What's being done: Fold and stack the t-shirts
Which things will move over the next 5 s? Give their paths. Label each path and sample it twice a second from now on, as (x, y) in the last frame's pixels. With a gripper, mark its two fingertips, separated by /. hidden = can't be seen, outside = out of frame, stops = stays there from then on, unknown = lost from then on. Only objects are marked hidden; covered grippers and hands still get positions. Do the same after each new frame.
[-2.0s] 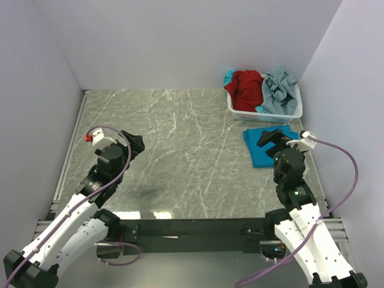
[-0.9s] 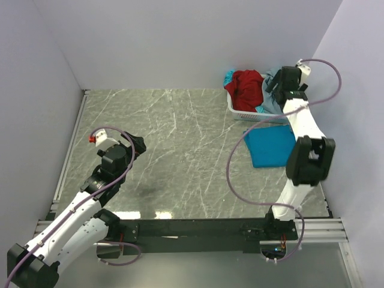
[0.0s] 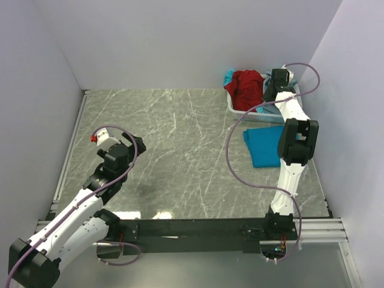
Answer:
grey-blue t-shirt: (279, 92) (274, 92) (254, 87) (208, 107) (170, 147) (178, 158) stops
robot's left gripper: (124, 150)/(139, 138) (123, 149)/(138, 137) (123, 149)/(138, 138) (123, 154)/(138, 141) (121, 160)/(134, 146) (136, 175)/(150, 163) (143, 191)/(154, 182) (148, 186)/(150, 184) (149, 183)/(149, 183) (147, 180)/(147, 180) (143, 178)/(143, 178)
robot's right gripper: (269, 99)/(269, 99) (276, 81)/(276, 81) (267, 45)/(267, 45) (193, 46)/(193, 46) (208, 114)/(211, 114) (217, 141)/(235, 143) (203, 147)/(220, 146) (203, 148)/(220, 146) (199, 153)/(215, 149) (183, 158)/(200, 152) (212, 162)/(228, 160)

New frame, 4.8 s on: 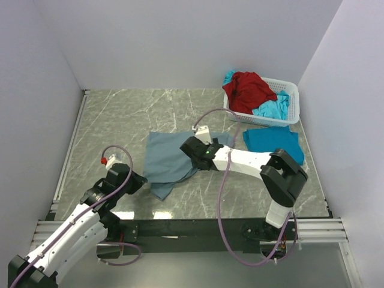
grey-blue t-shirt: (179, 158) (178, 159) (178, 159) (178, 159) (178, 159) (177, 152) (180, 127) (177, 128) (176, 122) (169, 116) (161, 110)
robot's left gripper: (145, 179)/(145, 179) (140, 177)/(140, 177) (141, 177)/(141, 177) (140, 177)/(140, 177) (140, 175)/(140, 175) (129, 143)/(129, 143) (70, 83)/(70, 83) (38, 56)/(38, 56) (92, 28)/(92, 28) outside (88, 115)/(88, 115)
robot's right gripper: (200, 159)/(216, 156) (220, 170)/(236, 169) (199, 147)/(213, 147) (206, 151)/(219, 151) (208, 151)/(208, 151) (227, 126)/(227, 126) (279, 74)/(279, 74) (310, 65)/(310, 65) (248, 37)/(248, 37) (229, 12)/(229, 12) (213, 108)/(213, 108)

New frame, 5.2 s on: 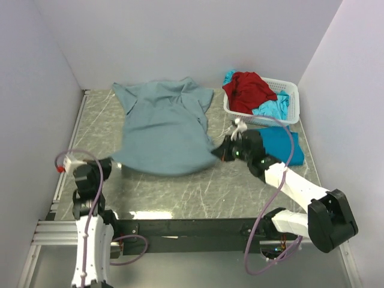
grey-blue t-shirt: (166, 127) (168, 136) (171, 142) (171, 142) (171, 146) (172, 155) (168, 163) (165, 163) (160, 159) (158, 159) (158, 158)
robot's left gripper: (108, 158)/(108, 158) (116, 173)/(116, 172) (115, 180)/(118, 161) (124, 147)/(131, 132) (146, 134)/(158, 123) (138, 163)/(150, 151) (139, 182)/(152, 169) (139, 142)/(153, 130) (121, 143)/(130, 128) (112, 163)/(120, 146) (120, 153)/(129, 136)
robot's right gripper: (213, 152)/(213, 152) (220, 169)/(220, 169) (224, 172)/(239, 177) (204, 164)/(220, 165) (199, 170)/(216, 171) (204, 157)/(220, 160) (193, 141)/(209, 141) (206, 171)/(224, 171) (200, 149)/(216, 148) (184, 122)/(199, 118) (186, 167)/(202, 161)

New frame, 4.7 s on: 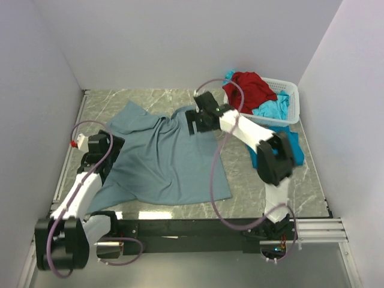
grey-blue t-shirt: (158, 158) (158, 157) (157, 155) (157, 154) (157, 154) (157, 154) (161, 166) (162, 169) (160, 167) stops
robot's left gripper: (114, 156)/(121, 139) (120, 145)/(129, 130) (130, 129)/(139, 115) (126, 95)/(135, 82) (112, 107)/(124, 93) (120, 146)/(132, 133) (116, 173)/(125, 156) (107, 152)/(115, 133) (118, 133)/(127, 118) (118, 92)/(127, 78) (119, 109)/(130, 96)
robot's right gripper: (190, 133)/(206, 129) (194, 180)/(211, 176) (196, 177)/(212, 174) (197, 174)/(214, 172) (194, 157)/(212, 155) (193, 144)/(209, 143) (202, 165)/(219, 164) (200, 153)/(217, 152) (209, 151)/(226, 152) (209, 149)/(226, 149) (191, 118)/(208, 118)

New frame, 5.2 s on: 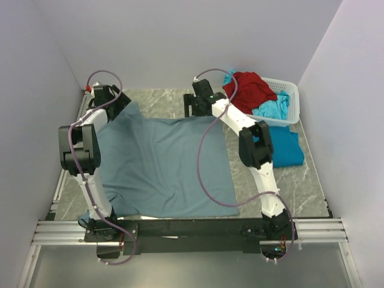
grey-blue t-shirt: (158, 164) (158, 164) (158, 168) (158, 167) (154, 161) (150, 155) (146, 149) (146, 149) (147, 149) (150, 147) (151, 147)
robot's left gripper: (118, 112)/(129, 99) (112, 126)/(121, 112) (105, 143)/(113, 127) (113, 134)/(124, 119) (116, 132)/(128, 118) (120, 113)/(130, 100) (122, 105)/(132, 93) (113, 119)/(125, 105) (114, 162)/(125, 146) (114, 163)/(123, 146) (106, 169)/(114, 151)
robot's right gripper: (186, 115)/(202, 114) (196, 121)/(208, 120) (199, 128)/(212, 128) (201, 131)/(216, 130) (197, 131)/(211, 130) (197, 119)/(212, 118) (196, 111)/(211, 110) (188, 123)/(205, 119) (195, 160)/(212, 156) (204, 151)/(221, 150) (205, 147)/(222, 145)

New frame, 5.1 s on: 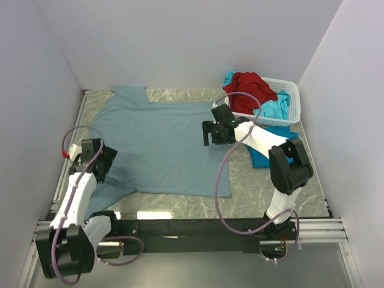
robot's left gripper: (105, 174)/(113, 155) (108, 194)/(111, 180) (110, 187)/(110, 187) (115, 169)/(115, 169) (118, 171)/(121, 164) (118, 164)/(125, 150) (118, 161)/(126, 147) (102, 179)/(110, 161) (105, 181)/(110, 168) (106, 174)/(106, 174) (106, 175)/(106, 175)
robot's right gripper: (205, 144)/(222, 143) (205, 143)/(222, 141) (206, 143)/(224, 142) (208, 147)/(226, 146) (207, 148)/(224, 146) (207, 150)/(224, 149) (208, 140)/(225, 139) (206, 143)/(223, 142) (207, 151)/(224, 150) stops

